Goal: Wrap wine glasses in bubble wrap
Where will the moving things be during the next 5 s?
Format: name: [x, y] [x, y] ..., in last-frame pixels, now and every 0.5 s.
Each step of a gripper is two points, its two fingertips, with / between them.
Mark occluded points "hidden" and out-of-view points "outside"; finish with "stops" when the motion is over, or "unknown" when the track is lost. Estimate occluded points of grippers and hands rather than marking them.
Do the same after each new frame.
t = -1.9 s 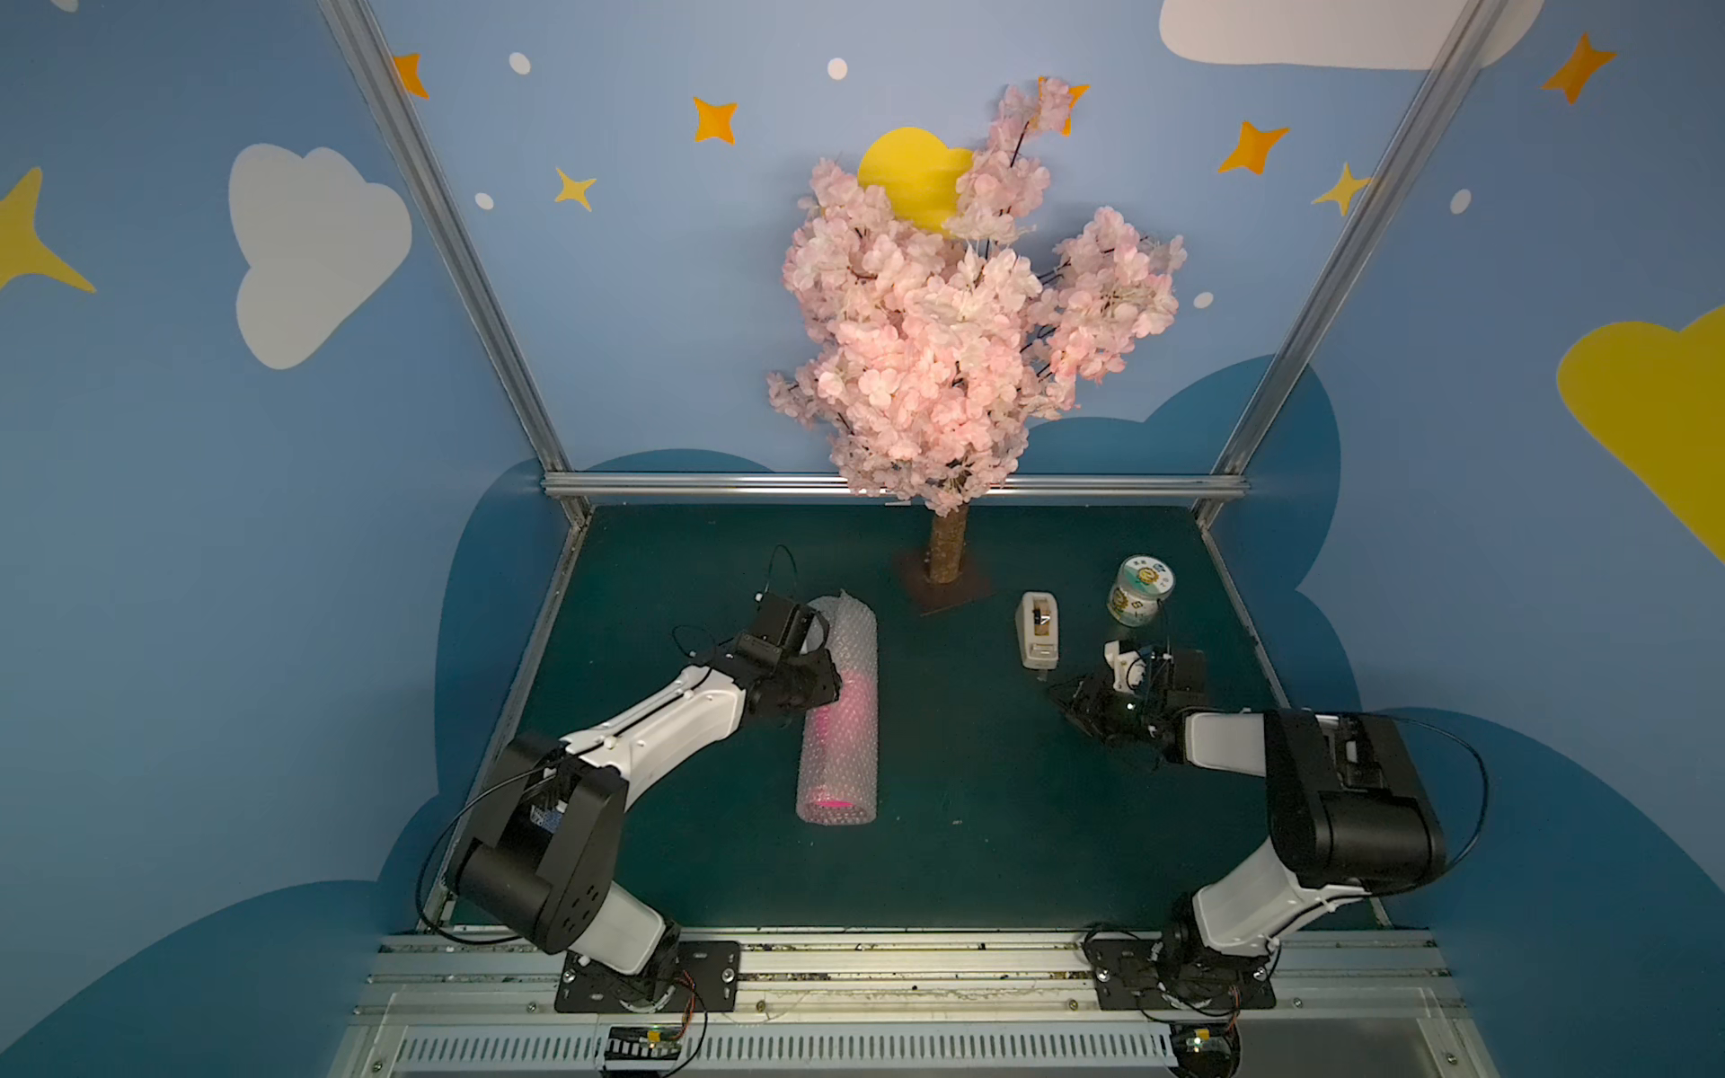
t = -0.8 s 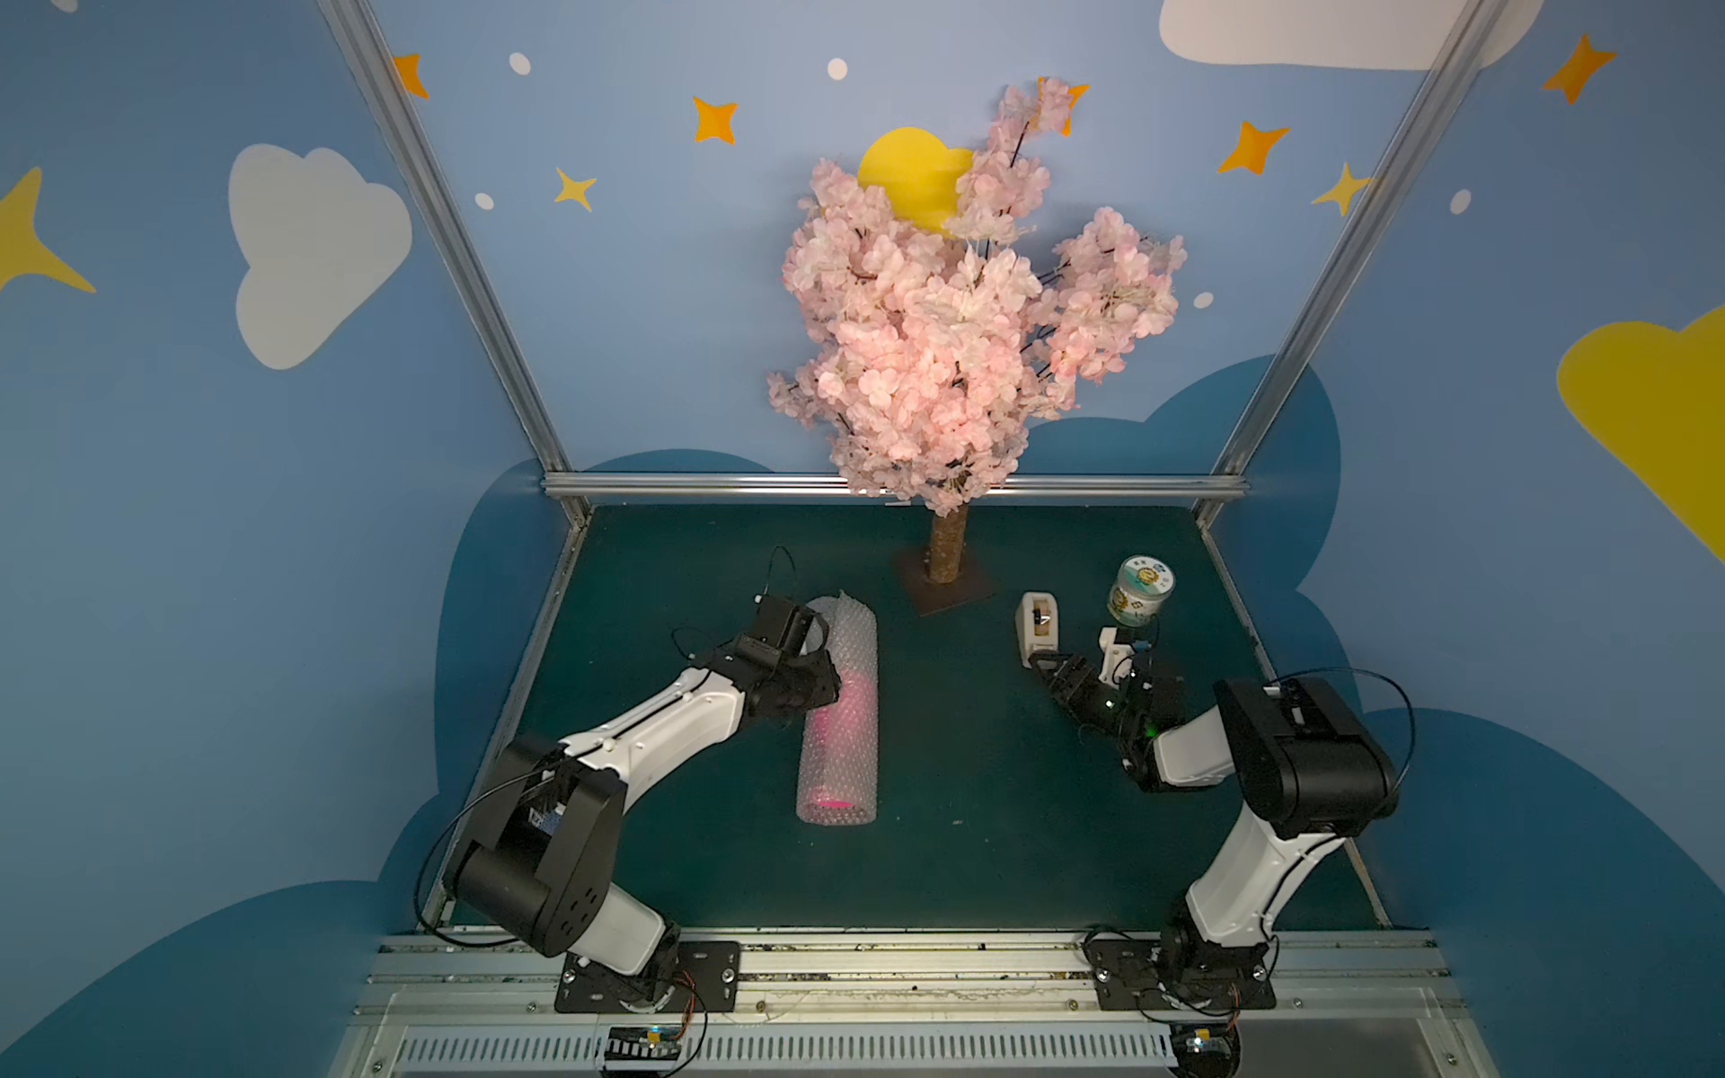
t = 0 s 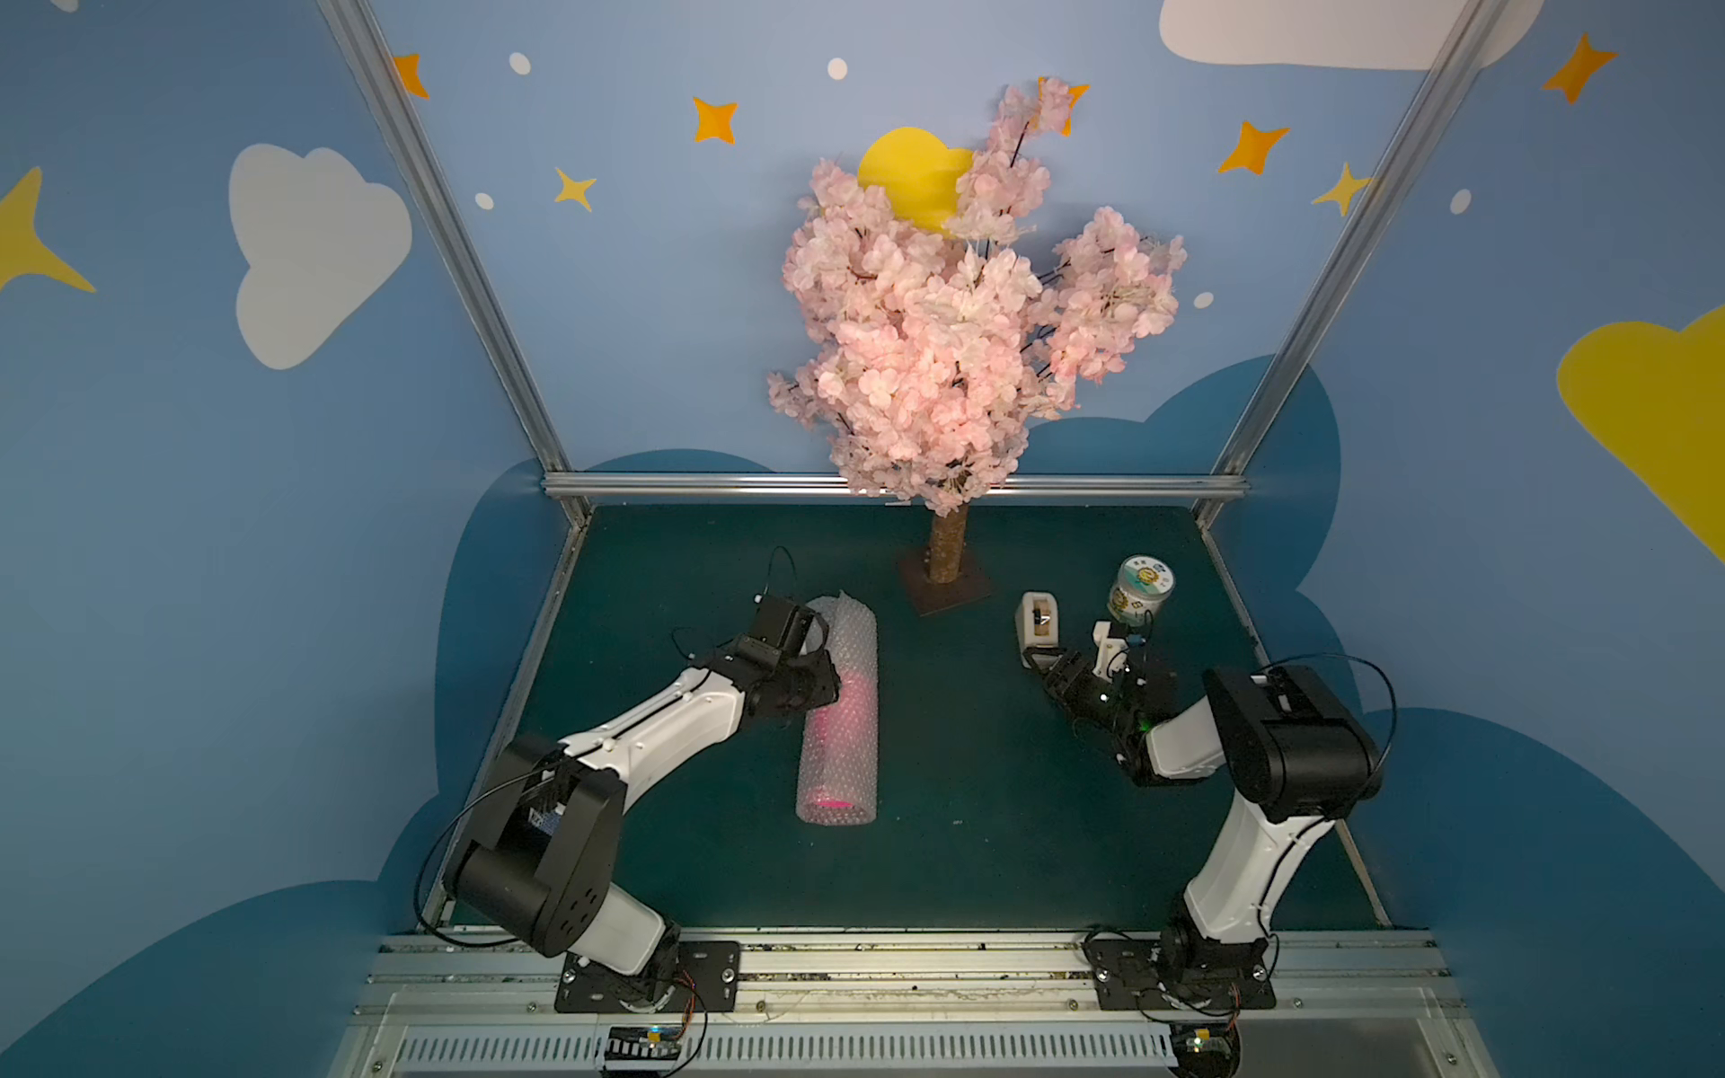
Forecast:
robot's right gripper: [1026, 652]/[1042, 672] [1026, 653]/[1039, 670] [1028, 659]/[1038, 674] [1032, 661]/[1040, 674] [1037, 660]/[1043, 671] [1040, 661]/[1043, 669] [1041, 663]/[1043, 667] [1044, 665]/[1044, 665] [1046, 670]/[1046, 670] stops

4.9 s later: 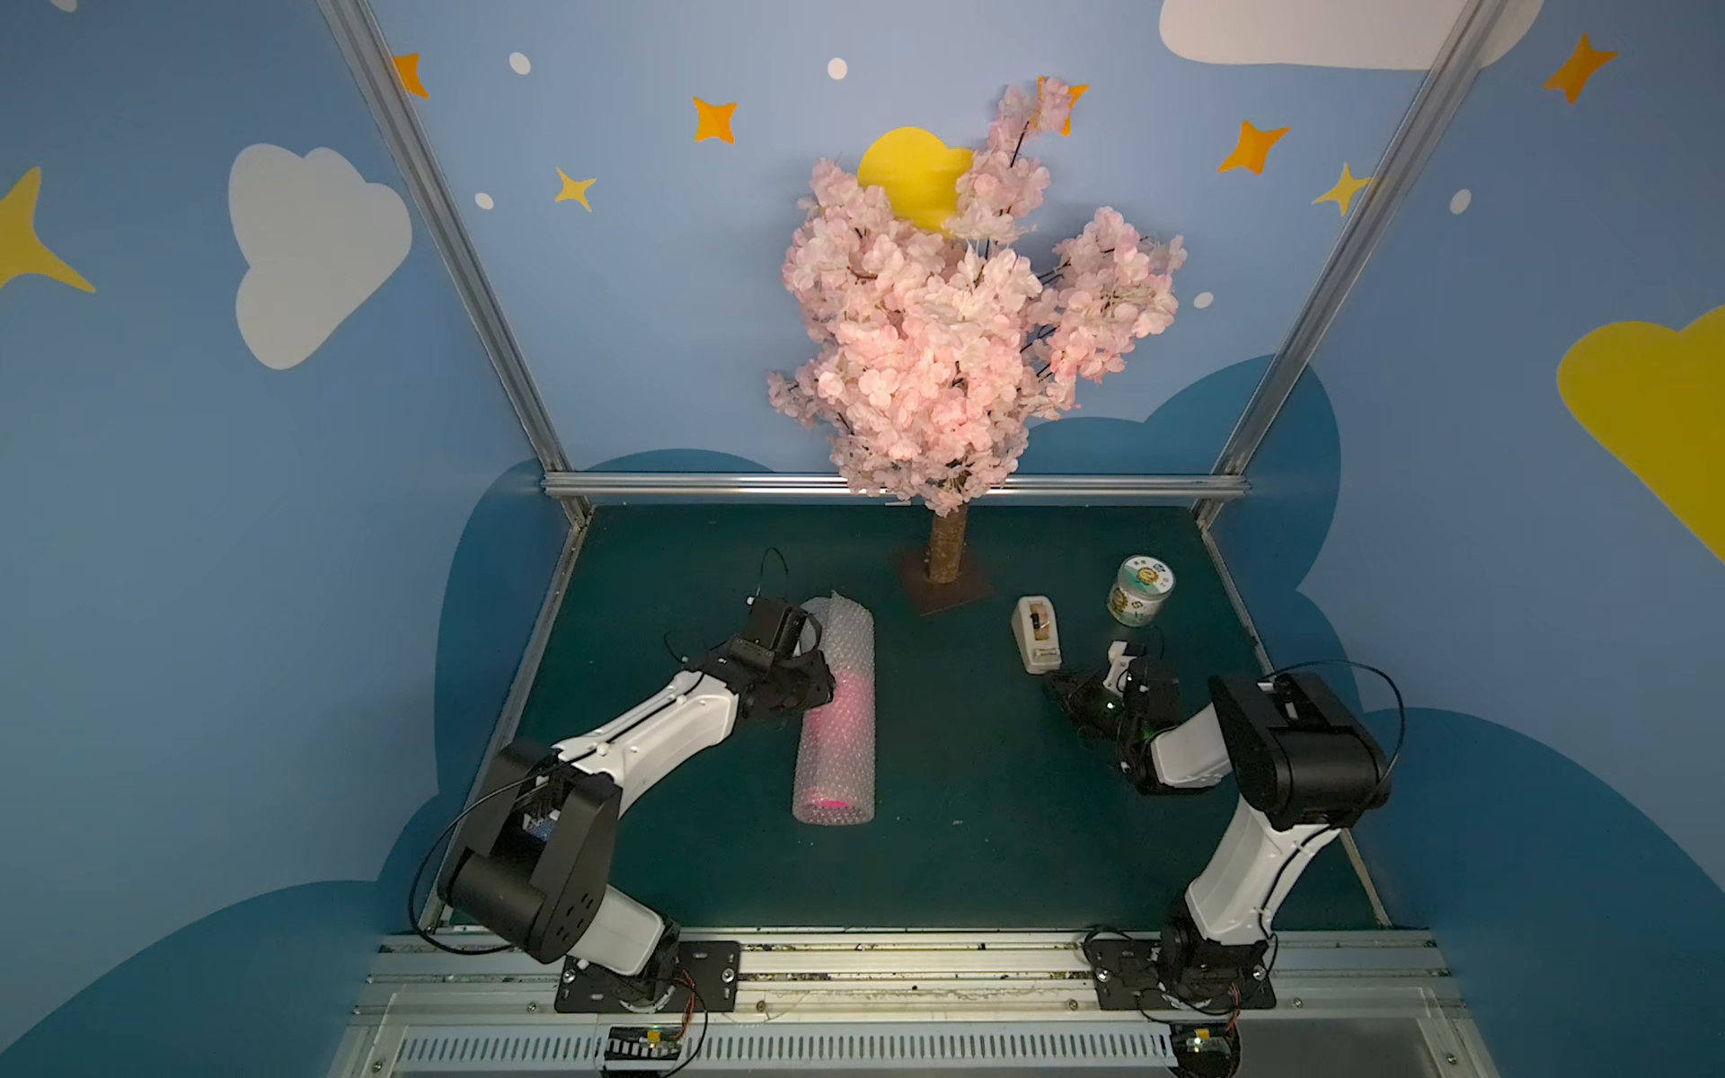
robot's right gripper: [1051, 675]/[1051, 675] [1052, 684]/[1052, 684] [1032, 690]/[1032, 690] [923, 685]/[923, 685] [866, 721]/[866, 721] [843, 723]/[843, 723] stops

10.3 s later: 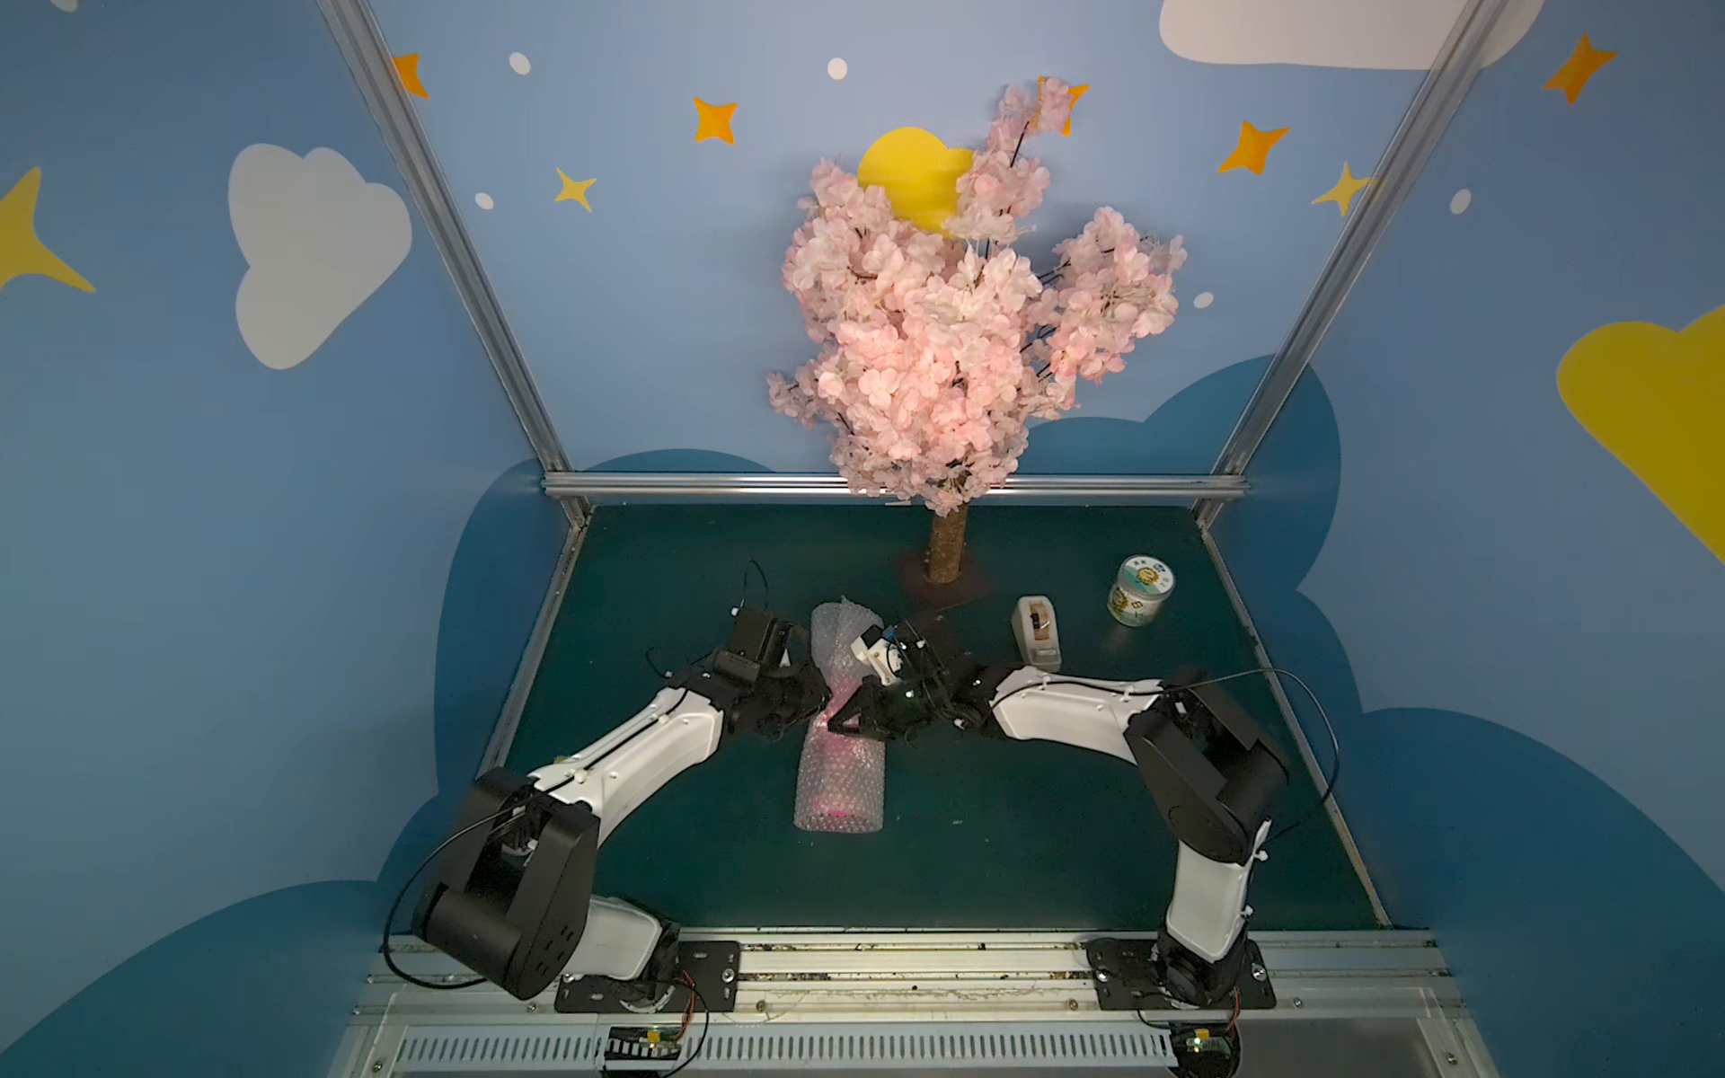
robot's left gripper: [821, 696]/[829, 691] [800, 699]/[817, 689] [813, 733]/[831, 724] [807, 725]/[823, 717] [809, 749]/[823, 742] [808, 739]/[822, 732] [811, 737]/[832, 727] [810, 732]/[833, 721] [767, 708]/[803, 688] [783, 719]/[814, 701] [795, 715]/[824, 700]
robot's right gripper: [831, 724]/[834, 725] [840, 716]/[842, 717] [841, 715]/[843, 716] [842, 721]/[843, 722] [843, 723]/[844, 724] [841, 725]/[843, 725] [845, 733]/[847, 733] [851, 710]/[868, 714] [877, 701]/[912, 711] [860, 701]/[889, 714] [845, 703]/[873, 717]

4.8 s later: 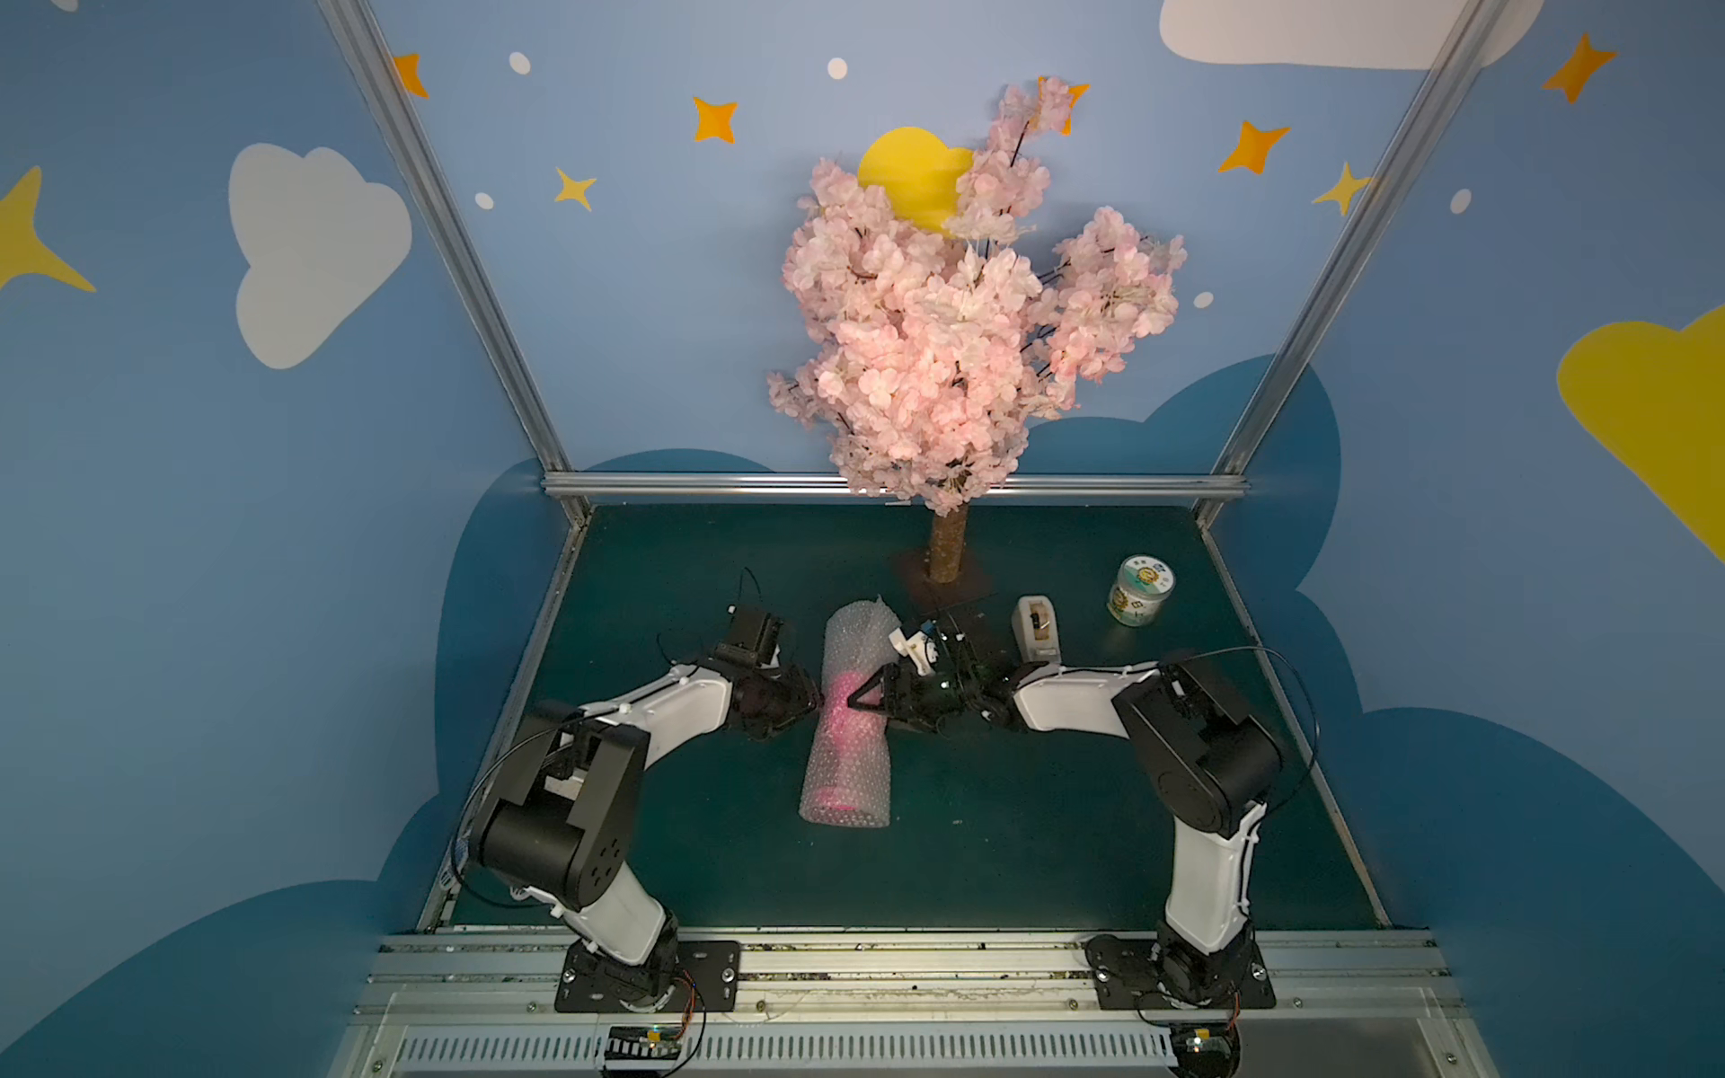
pink wine glass in bubble wrap: [852, 714] [846, 708] [842, 689] [842, 671] [843, 681] [849, 716] [874, 733] [889, 742] [916, 754] [925, 745] [920, 726]
robot's left gripper: [794, 717]/[824, 701] [791, 712]/[819, 698] [784, 689]/[813, 678] [802, 649]/[830, 640] [802, 657]/[831, 650] [794, 720]/[824, 716] [812, 690]/[846, 690] [830, 687]/[864, 695] stops
robot's right gripper: [849, 704]/[877, 717] [836, 698]/[865, 713] [828, 694]/[857, 701] [843, 697]/[874, 680] [851, 720]/[882, 685] [815, 735]/[843, 686] [843, 743]/[875, 694] [871, 757]/[902, 708] [919, 783]/[953, 736] [918, 756]/[954, 715] [911, 745]/[946, 701]

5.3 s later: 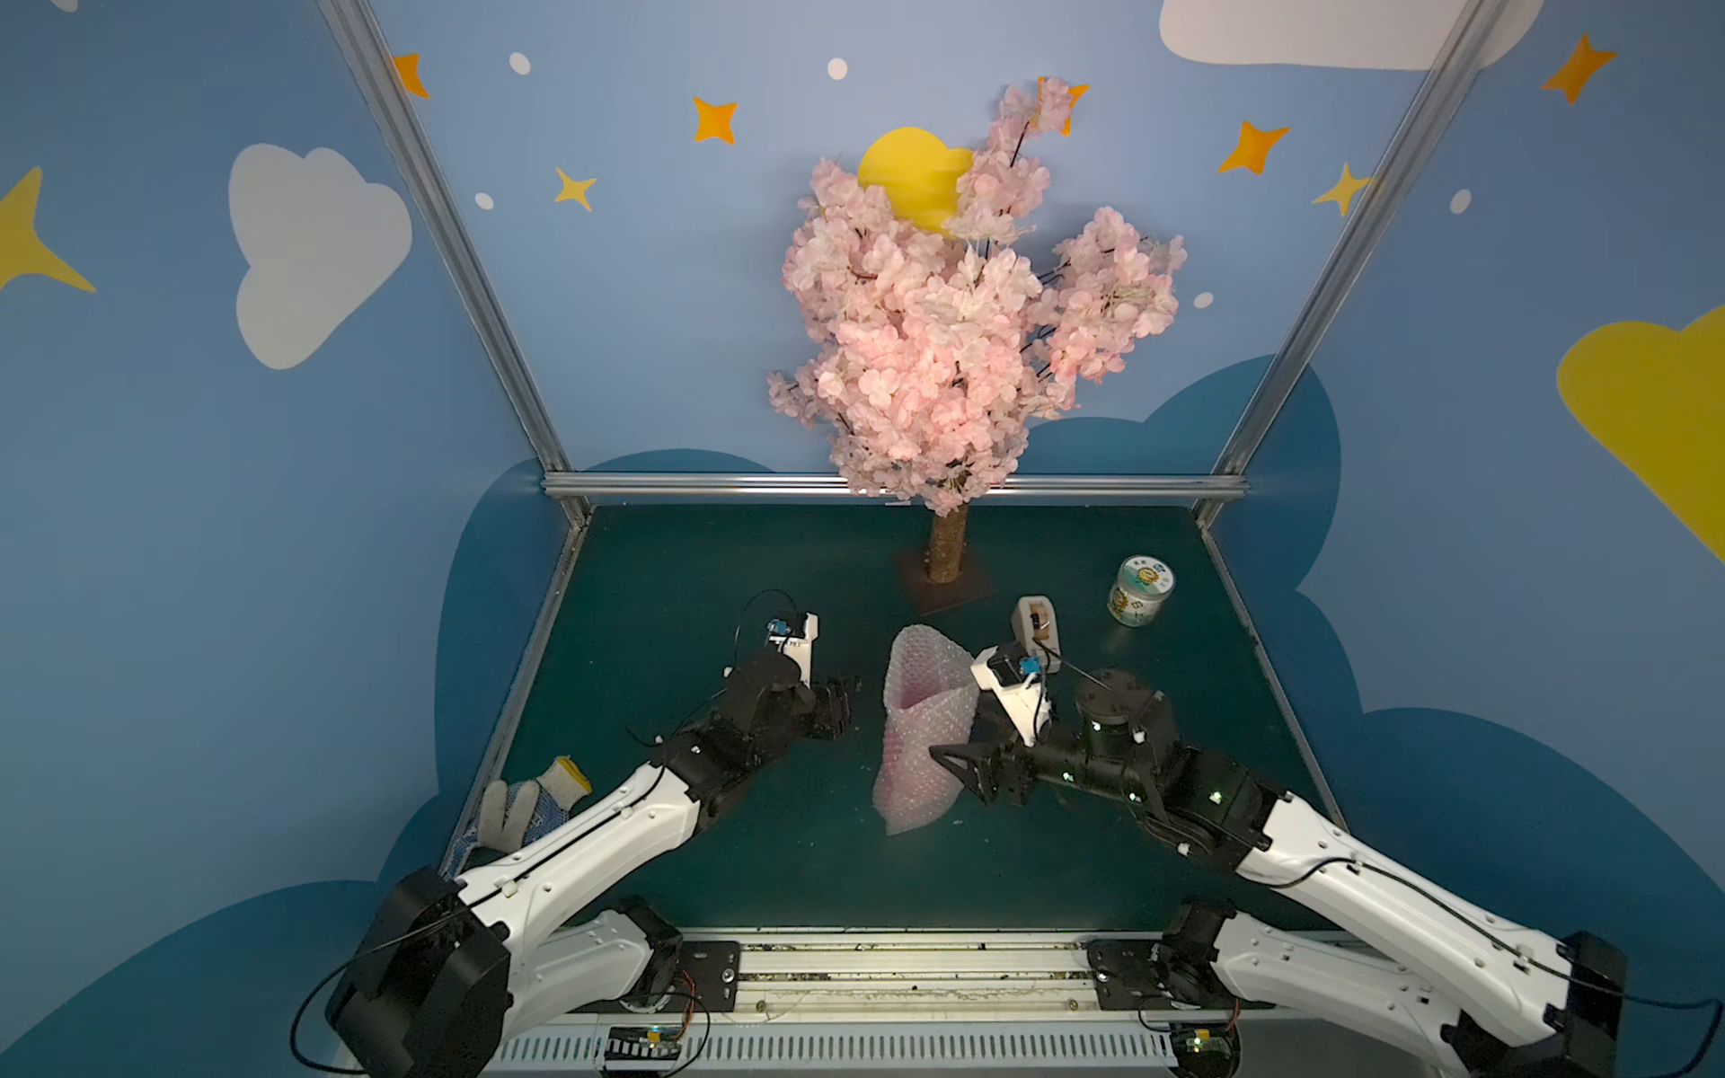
pink wine glass in bubble wrap: [924, 728] [927, 730] [926, 743] [925, 756] [919, 765] [911, 767] stops
robot's left gripper: [818, 672]/[855, 676] [806, 658]/[846, 652] [843, 711]/[886, 698] [860, 743]/[908, 731] [851, 741]/[904, 735] [823, 715]/[872, 708] [860, 746]/[911, 746] [858, 743]/[900, 744] [855, 743]/[896, 744] [828, 721]/[874, 720] [853, 742]/[894, 744]
robot's right gripper: [935, 747]/[968, 701] [1000, 708]/[1035, 670] [992, 695]/[1012, 698] [935, 729]/[957, 733] [929, 748]/[956, 746] [917, 755]/[946, 748] [915, 755]/[945, 747] [935, 738]/[968, 729] [908, 755]/[940, 746] stops

